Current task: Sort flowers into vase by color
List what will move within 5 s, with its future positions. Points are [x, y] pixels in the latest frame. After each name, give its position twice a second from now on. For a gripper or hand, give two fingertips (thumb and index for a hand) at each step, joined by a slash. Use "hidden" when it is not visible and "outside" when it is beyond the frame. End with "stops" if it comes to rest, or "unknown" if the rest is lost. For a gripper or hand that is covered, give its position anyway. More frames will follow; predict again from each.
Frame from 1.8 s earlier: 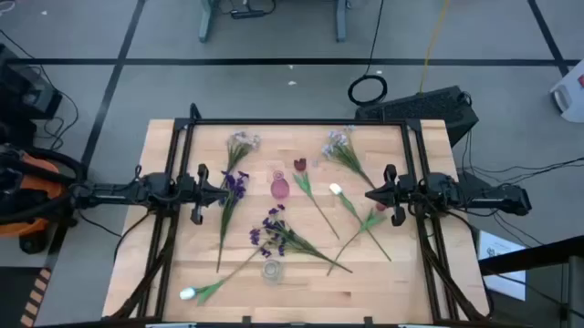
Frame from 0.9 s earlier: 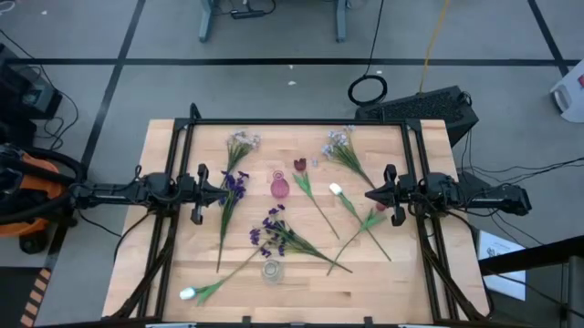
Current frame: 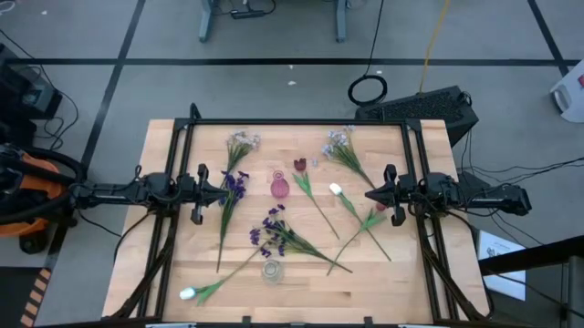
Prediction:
purple iris bunch: [288, 240] [288, 240] [288, 240] [288, 240] [288, 240] [288, 240] [288, 239] [289, 228] [290, 206] [276, 197] [255, 211]
robot's right gripper: [365, 195]/[365, 195] [363, 189]/[363, 189] [334, 178]/[334, 178] [313, 196]/[313, 196] [310, 230]/[314, 221] [307, 250]/[311, 237] [306, 252]/[310, 240] [313, 243]/[313, 242] [315, 217]/[315, 217] [297, 213]/[297, 213] [261, 232]/[261, 232]

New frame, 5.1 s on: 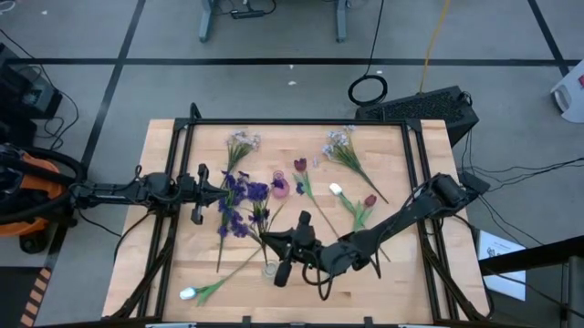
purple iris bunch: [252, 214] [254, 226] [244, 254] [244, 268] [248, 277] stops
robot's left gripper: [229, 193]/[228, 194] [229, 193]/[228, 194] [229, 193]/[228, 194] [229, 193]/[228, 194] [228, 193]/[228, 194] [229, 193]/[228, 194] [229, 193]/[228, 194] [229, 193]/[228, 194] [228, 193]/[228, 194] [224, 184]/[224, 185] [232, 157]/[232, 158]
robot's right gripper: [262, 234]/[262, 234] [263, 241]/[263, 241] [257, 260]/[257, 260] [261, 269]/[262, 265] [277, 276]/[279, 265] [321, 244]/[324, 234] [361, 229]/[365, 223] [353, 237]/[358, 232] [347, 236]/[352, 234] [352, 221]/[356, 219] [347, 223]/[349, 222]

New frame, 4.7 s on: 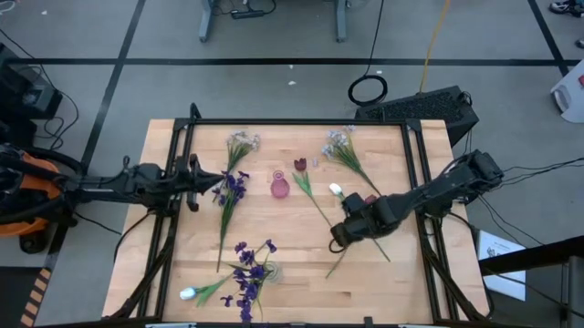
white flower bunch: [238, 152] [238, 152] [238, 152] [238, 152] [238, 152] [238, 152] [238, 152] [238, 150] [239, 130] [245, 105] [259, 108]
robot's left gripper: [224, 175]/[224, 175] [236, 141]/[236, 141] [251, 140]/[256, 141] [248, 135]/[254, 138] [246, 134]/[257, 143] [222, 138]/[235, 143] [223, 158]/[235, 163] [229, 165]/[236, 168] [239, 150]/[239, 150] [243, 109]/[244, 109] [266, 121]/[266, 121]
robot's right gripper: [350, 223]/[353, 221] [353, 216]/[355, 215] [359, 208]/[360, 206] [356, 208]/[358, 206] [355, 207]/[357, 206] [351, 205]/[352, 204] stops

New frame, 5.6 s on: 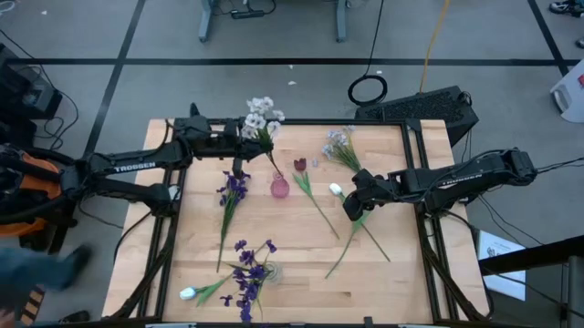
white flower bunch: [262, 127] [263, 129] [261, 128] [260, 127] [264, 131] [275, 144] [284, 157] [279, 159] stops
hand on the right: outside [62, 249]/[58, 261] [115, 143]/[111, 154] [148, 47]/[148, 57] [121, 11]/[130, 22] outside outside outside outside outside outside
robot's left gripper: [272, 145]/[272, 146] [272, 147]/[272, 148] [275, 149]/[275, 151] [269, 142]/[269, 142] [270, 146]/[271, 147] [280, 158]/[280, 160] [282, 158]/[283, 167] [265, 154]/[266, 163] [239, 156]/[242, 165] [228, 149]/[231, 154] [222, 160]/[226, 163]
robot's right gripper: [348, 201]/[349, 200] [347, 201]/[349, 200] [347, 201]/[349, 200] [347, 201]/[349, 200] [347, 201]/[349, 199] [347, 199]/[349, 198] [347, 199]/[349, 197] [343, 197]/[345, 196] [335, 170]/[337, 169] [352, 167]/[355, 165] [354, 174]/[362, 169]

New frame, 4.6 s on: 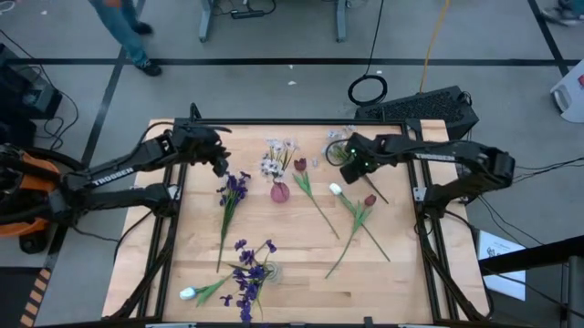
white flower bunch: [277, 161] [277, 161] [277, 161] [277, 161] [277, 161] [277, 161] [277, 161] [277, 161] [277, 161] [270, 165] [251, 168]
pale blue flower bunch: [347, 155] [347, 155] [350, 153] [363, 142] [377, 130] [374, 142] [343, 156] [323, 154] [316, 149] [308, 153] [289, 157]
pink glass vase: [279, 190] [279, 190] [279, 190] [279, 190] [279, 190] [279, 190] [279, 190] [279, 190] [279, 190] [276, 190] [261, 190]
robot's left gripper: [226, 149]/[230, 154] [222, 160]/[226, 163] [222, 161]/[227, 164] [224, 162]/[228, 165] [227, 159]/[231, 162] stops
robot's right gripper: [356, 170]/[359, 168] [354, 174]/[362, 168] [355, 177]/[358, 174] [348, 150]/[348, 150] [358, 139]/[358, 139] [346, 171]/[346, 171] [322, 173]/[322, 173] [301, 161]/[301, 161] [296, 161]/[296, 160] [291, 166]/[291, 166] [273, 169]/[273, 169]

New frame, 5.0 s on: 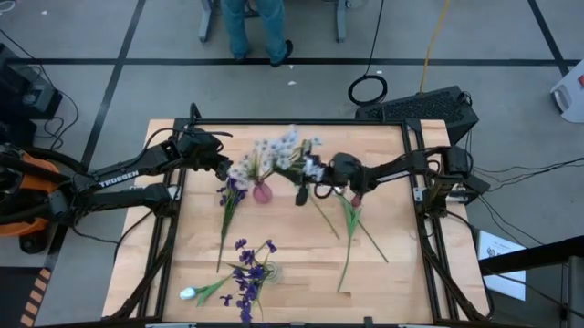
white flower bunch: [251, 168] [240, 173] [238, 175] [238, 177] [234, 175] [234, 174] [235, 173] [236, 171] [237, 168] stops
pale blue flower bunch: [289, 157] [273, 154] [265, 153] [261, 155] [251, 153] [247, 153] [245, 151] [248, 147] [251, 143] [252, 141] [253, 139]
robot's right gripper: [273, 169]/[273, 169] [260, 166]/[260, 166] [257, 166]/[257, 165] [256, 169]/[256, 169] [249, 168]/[249, 168] [248, 165]/[248, 165] [248, 168]/[248, 168] [251, 161]/[251, 161] [252, 159]/[252, 159] [253, 158]/[253, 158] [253, 154]/[253, 154]

